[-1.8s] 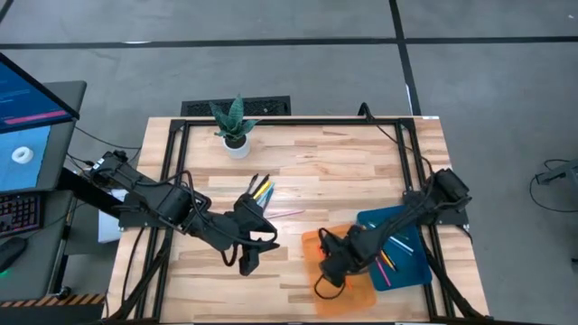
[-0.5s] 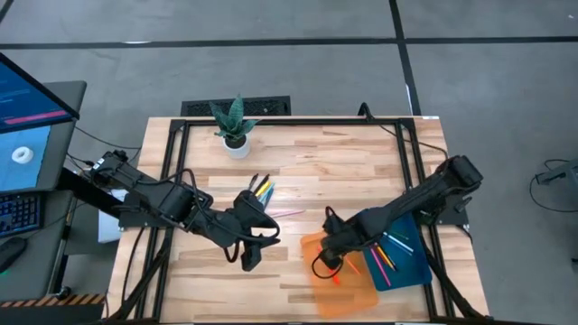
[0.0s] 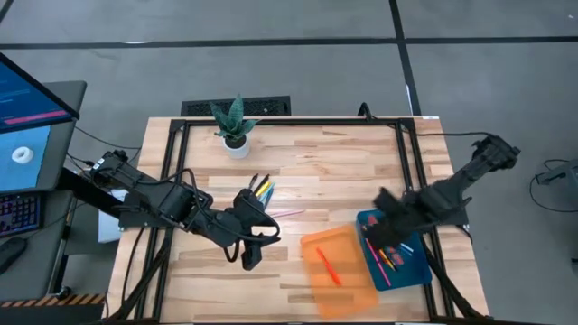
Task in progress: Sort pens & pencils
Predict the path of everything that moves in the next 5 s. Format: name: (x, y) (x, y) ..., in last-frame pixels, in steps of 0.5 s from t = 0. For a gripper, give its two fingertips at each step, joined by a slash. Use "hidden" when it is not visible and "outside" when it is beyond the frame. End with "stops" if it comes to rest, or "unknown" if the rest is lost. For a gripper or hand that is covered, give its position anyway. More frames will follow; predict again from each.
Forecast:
orange pencil: (387, 242) (397, 254) (392, 251) stops
robot's left gripper: (277, 225)/(280, 239) (279, 220)/(282, 233) (266, 213)/(272, 225) (283, 204)/(287, 214) (285, 208)/(288, 217) (284, 211)/(284, 211) (298, 207)/(298, 207) (320, 225)/(320, 225) (339, 262)/(339, 263) (339, 269)/(338, 271) (343, 262)/(339, 273)
robot's right gripper: (374, 229)/(374, 229) (391, 239)/(391, 239) (380, 240)/(389, 235) (376, 235)/(386, 229) (379, 238)/(387, 231) (378, 237)/(386, 230) (377, 237)/(386, 229) (379, 237)/(387, 228) (385, 231)/(393, 222) stops

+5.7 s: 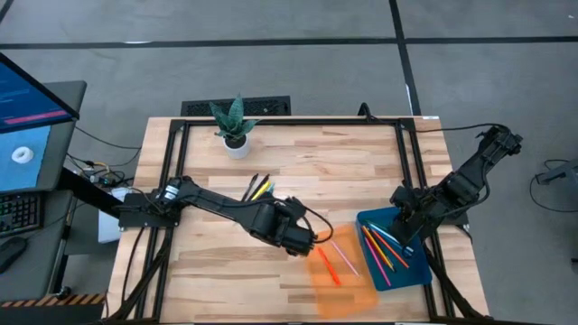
lavender pen: (249, 209) hidden (249, 209) hidden hidden hidden (277, 206) (302, 209) (318, 227) (326, 246) hidden
yellow pen: (257, 195) (257, 195) (257, 195) (255, 193) (250, 190) (246, 187) stops
black pen: (248, 190) (248, 190) (248, 190) (246, 187) (243, 184) (240, 181) stops
black pen: (257, 189) (257, 189) (257, 189) (255, 186) (251, 183) (247, 179) stops
robot's left gripper: (284, 215)/(292, 224) (270, 215)/(279, 224) (239, 208)/(248, 215) (234, 210)/(243, 216) (238, 216)/(239, 217) (253, 215)/(253, 216) (269, 214)/(270, 214) (303, 219)/(304, 220) (317, 234)/(318, 235) (324, 248)/(324, 249) (328, 248)/(328, 250)

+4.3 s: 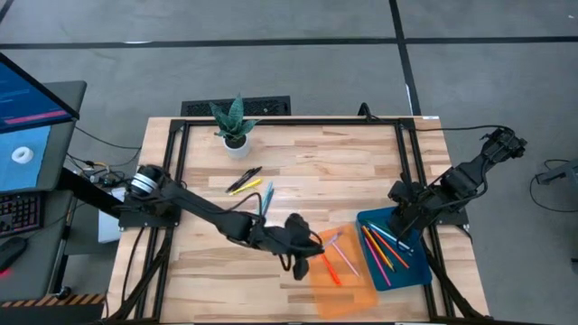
lavender pen: (326, 246) hidden hidden (335, 261) hidden hidden hidden (323, 252) stops
robot's left gripper: (323, 249)/(324, 250) (326, 246)/(325, 248) (333, 245)/(332, 246) (329, 254)/(328, 255) (322, 260)/(321, 261) (327, 257)/(323, 262) (341, 245)/(337, 257) (346, 235)/(347, 248) (341, 234)/(345, 248) (318, 234)/(326, 246) (285, 215)/(295, 225)

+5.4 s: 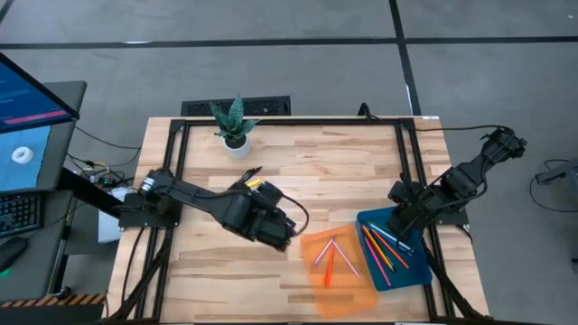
robot's left gripper: (268, 202)/(278, 209) (258, 193)/(268, 197) (252, 197)/(262, 201) (255, 201)/(264, 206) (254, 202)/(263, 206) (253, 206)/(259, 209) (257, 207)/(258, 208) (269, 203)/(270, 203) (271, 208)/(271, 209) stops

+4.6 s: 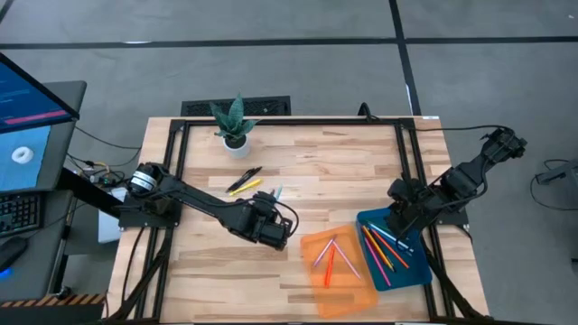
light blue pen: (275, 202) (275, 203) (277, 204) (279, 205) (284, 206) (298, 208) (312, 209) (323, 218) (331, 236) (340, 254) (333, 257)
robot's left gripper: (271, 212)/(272, 213) (271, 214)/(271, 214) (272, 215)/(272, 215) (275, 215)/(275, 216) (276, 214)/(277, 215) (283, 217)/(283, 218) (299, 211)/(299, 211) (324, 234)/(325, 235) (336, 252)/(336, 253) (334, 264)/(335, 265) (329, 261)/(331, 262)

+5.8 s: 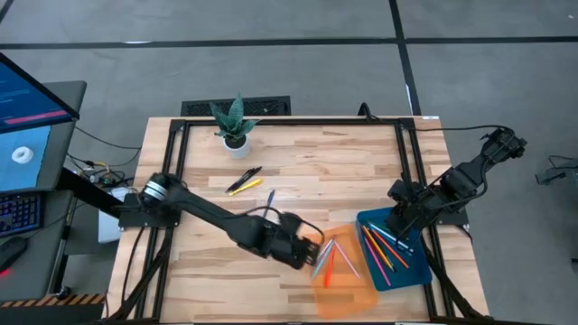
robot's left gripper: (306, 243)/(313, 246) (265, 220)/(274, 223) (266, 222)/(274, 226) (265, 220)/(273, 224) (269, 224)/(277, 228) (269, 232)/(277, 236) (269, 217)/(277, 222) (261, 203)/(269, 207) (257, 208)/(264, 210) (260, 203)/(267, 205) (260, 198)/(267, 200)

